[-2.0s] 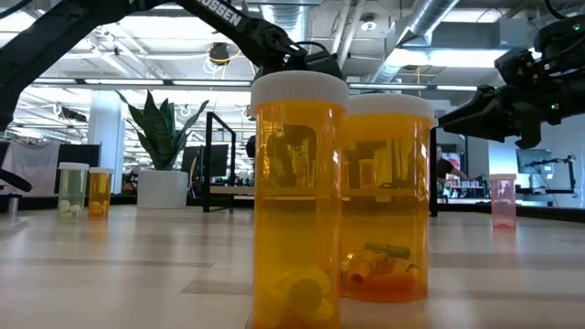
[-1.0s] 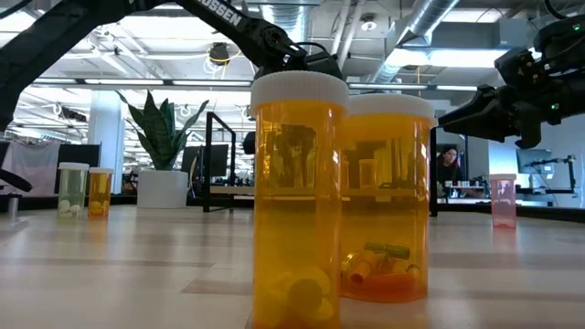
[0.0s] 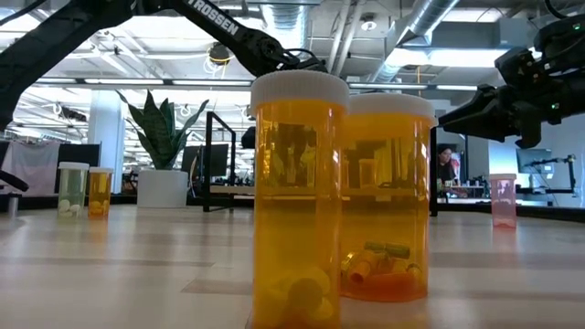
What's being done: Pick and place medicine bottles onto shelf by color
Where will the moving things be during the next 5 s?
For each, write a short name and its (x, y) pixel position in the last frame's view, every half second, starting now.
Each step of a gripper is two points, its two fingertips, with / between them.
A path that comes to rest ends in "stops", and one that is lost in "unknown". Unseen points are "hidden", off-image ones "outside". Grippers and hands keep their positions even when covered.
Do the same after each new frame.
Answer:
robot's left gripper: (288, 169)/(296, 169) (284, 173)/(292, 174) (286, 174)/(294, 175) (290, 174)/(298, 174) (286, 175)/(294, 175) (286, 174)/(294, 175) (280, 174)/(296, 175) (282, 165)/(303, 165) (279, 123)/(302, 121) (216, 80)/(250, 75) (155, 77)/(193, 79)

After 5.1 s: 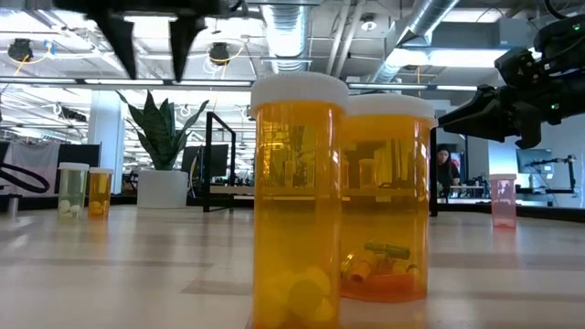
small amber pill bottle: (100, 193) (100, 193) (100, 193) (107, 194) (109, 194) (113, 194) (141, 182) (184, 162) (226, 142) (253, 143) (275, 149)
robot's left gripper: (139, 81)/(178, 83) (98, 143)/(138, 143) (98, 174)/(139, 172) (107, 181)/(148, 178) (104, 188)/(141, 187) (112, 188)/(130, 188) (134, 178)/(149, 176) (179, 152)/(192, 149) (228, 134)/(239, 128) (262, 137)/(273, 134) (282, 143)/(292, 142)

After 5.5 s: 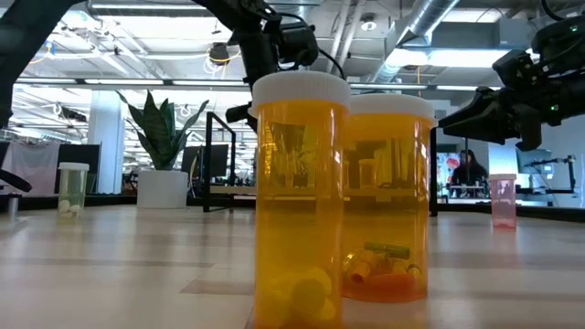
small amber pill bottle: (298, 155) (300, 160) (303, 165) (303, 166) (303, 169) stops
robot's left gripper: (277, 152)/(285, 152) (277, 159)/(285, 159) (279, 166)/(286, 166) (281, 165)/(288, 165) (282, 172)/(289, 173) stops

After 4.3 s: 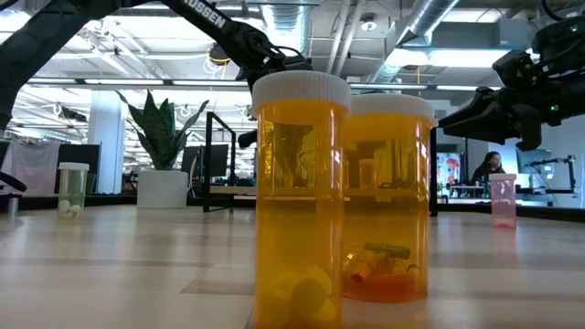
robot's left gripper: (285, 173)/(292, 174) (283, 174)/(291, 174) (281, 174)/(293, 173) (276, 172)/(296, 171) (275, 145)/(296, 144) (259, 111)/(283, 104) (235, 75)/(265, 65) (123, 79)/(161, 83) (57, 140)/(104, 147) (53, 182)/(103, 187) (74, 195)/(119, 198)

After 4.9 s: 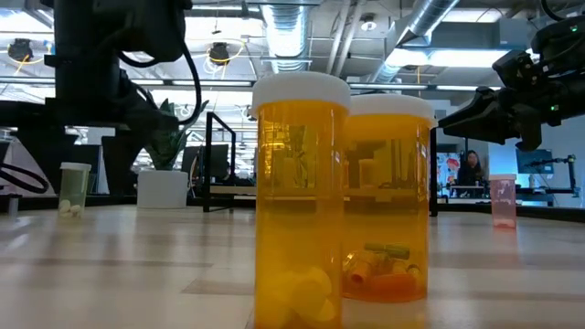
pale green pill bottle: (73, 190) (78, 190) (95, 189) (148, 176) (204, 167) (248, 165) (283, 163) (297, 161) (301, 158) (304, 154) (304, 153)
robot's left gripper: (72, 195)/(118, 198) (72, 195)/(110, 198) (92, 195)/(106, 196) (152, 180)/(165, 179) (208, 171)/(219, 169) (250, 168)/(261, 167) (286, 160)/(296, 158) (300, 153)/(309, 151) (309, 148)/(316, 147) (310, 147)/(315, 147) (319, 143)/(327, 141)

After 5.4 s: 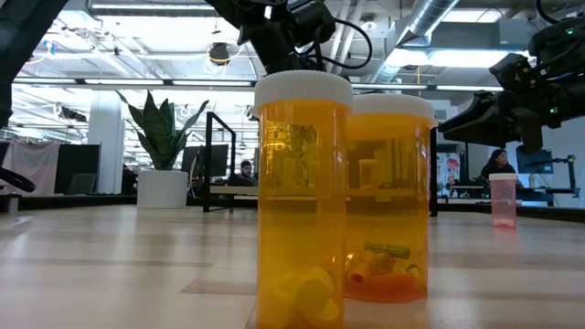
pale green pill bottle: (304, 153) (307, 152) (310, 152) (312, 153) (312, 157) (313, 162) (313, 166) (314, 169) stops
robot's left gripper: (315, 141)/(324, 140) (313, 140)/(322, 139) (309, 143)/(319, 143) (315, 160)/(325, 161) (308, 168)/(318, 169) (306, 174)/(316, 175) (312, 172)/(322, 172) (315, 186)/(324, 186) (315, 184)/(325, 184) (314, 182)/(327, 182) (313, 165)/(336, 165)

